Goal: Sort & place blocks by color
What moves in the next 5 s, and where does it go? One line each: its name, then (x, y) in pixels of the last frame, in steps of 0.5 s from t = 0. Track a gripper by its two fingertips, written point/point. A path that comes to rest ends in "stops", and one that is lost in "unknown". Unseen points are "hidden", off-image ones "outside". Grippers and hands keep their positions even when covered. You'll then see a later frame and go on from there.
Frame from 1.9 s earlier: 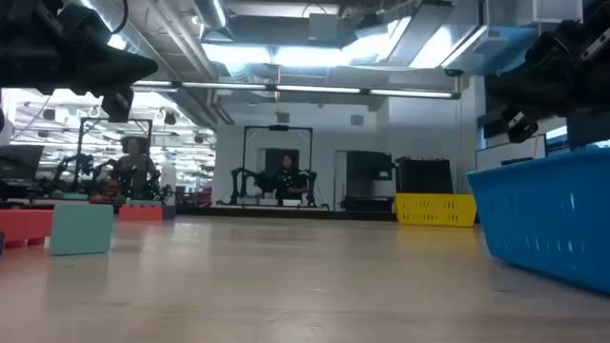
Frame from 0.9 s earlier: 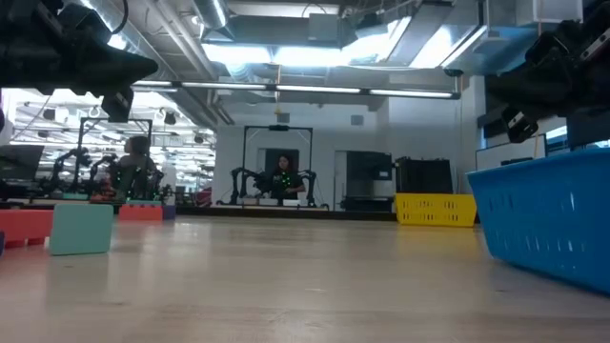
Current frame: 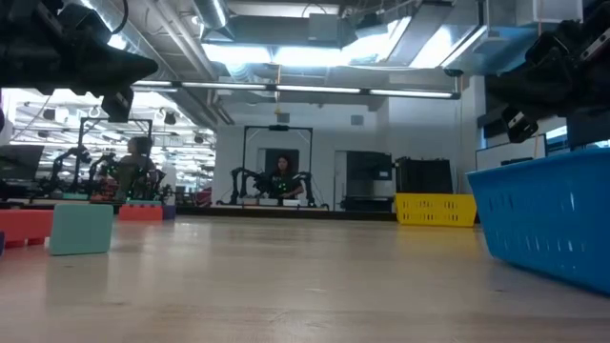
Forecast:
robot's left gripper: (156, 68)/(156, 68) (156, 68)/(156, 68) (156, 68)/(156, 68) (156, 68)/(156, 68) (156, 68)/(156, 68) (156, 68)/(156, 68) (156, 67)/(156, 67) (164, 48)/(164, 48) outside outside outside
robot's right gripper: (485, 87)/(483, 89) (485, 87)/(483, 89) (485, 87)/(483, 89) (484, 65)/(482, 69) outside outside outside outside outside outside outside

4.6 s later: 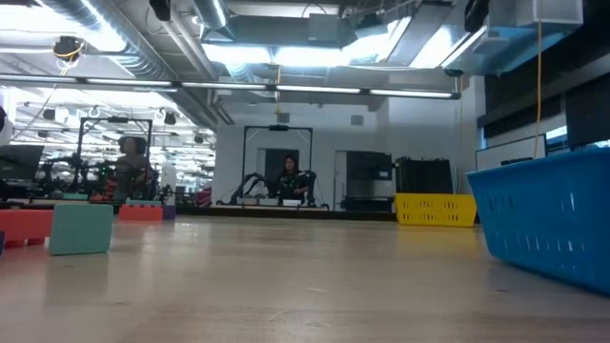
robot's right gripper: outside outside outside/(491, 33) outside outside outside outside outside outside outside (491, 19)/(493, 46)

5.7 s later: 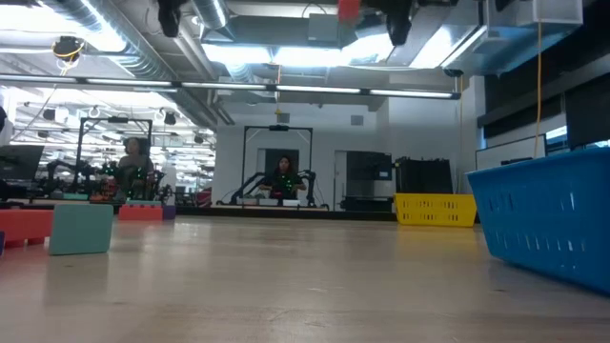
red block: (349, 4) (350, 3) (364, 37) (402, 119) (440, 185) (445, 197) hidden hidden hidden hidden hidden
robot's left gripper: outside (234, 6)/outside (239, 4)/outside outside outside outside outside outside outside stops
robot's right gripper: outside outside (350, 2)/(351, 19) (398, 123)/(406, 125) (430, 179)/(441, 178) (435, 191)/(448, 191) (431, 201)/(449, 203) (416, 165)/(429, 168) (394, 1)/(391, 23) outside outside

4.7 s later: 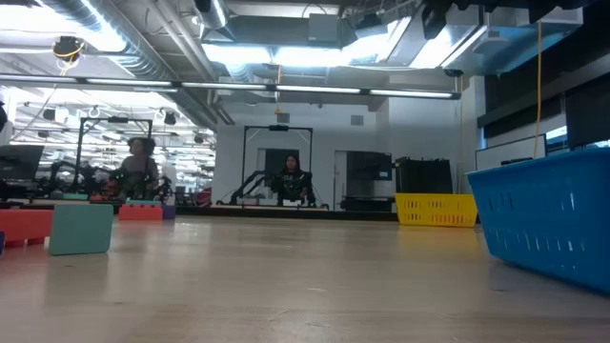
red block: (141, 212) (141, 212) (141, 212) (141, 212) (141, 212) (141, 212) (141, 209) (186, 136) (262, 19) (272, 8) (285, 2)
robot's left gripper: outside outside (149, 136)/(158, 132) (130, 179)/(136, 181) (127, 203)/(131, 207) (131, 209)/(134, 213) (130, 209)/(131, 211) (176, 157)/(180, 156) (262, 33)/(265, 22) (279, 5)/outside (279, 4)/outside
robot's right gripper: outside outside outside outside outside outside outside outside outside outside outside/(369, 4)

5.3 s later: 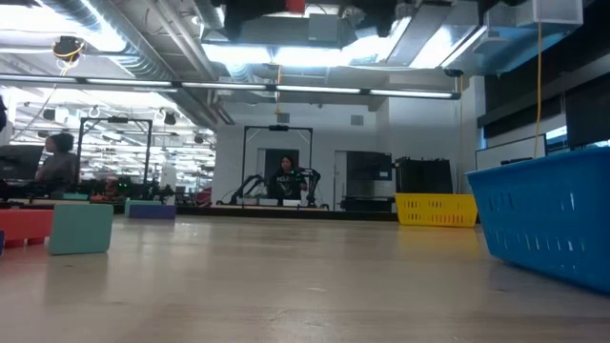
red block: (295, 1) (304, 3) (313, 6) (320, 7) (332, 8) (370, 7) (401, 5) (396, 7) (403, 71) (426, 164) hidden
robot's left gripper: (297, 5)/outside (306, 14)/outside (319, 17)/(322, 3) (318, 17)/(322, 3) (314, 25)/outside (257, 7)/outside outside outside stops
robot's right gripper: outside outside/(319, 6) outside/(319, 8) outside/(320, 1) outside outside/(372, 3) outside outside/(390, 3) (395, 71)/(402, 78) (411, 157)/(423, 159) (411, 192)/(424, 193)

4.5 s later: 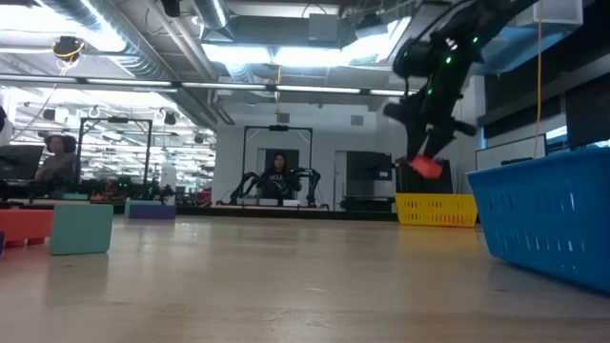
robot's right gripper: (411, 160)/(423, 162) (412, 194)/(425, 195) (414, 208)/(428, 209) (412, 209)/(428, 209) (408, 209)/(432, 209) (404, 183)/(427, 184) (379, 74)/(391, 94) outside outside outside outside

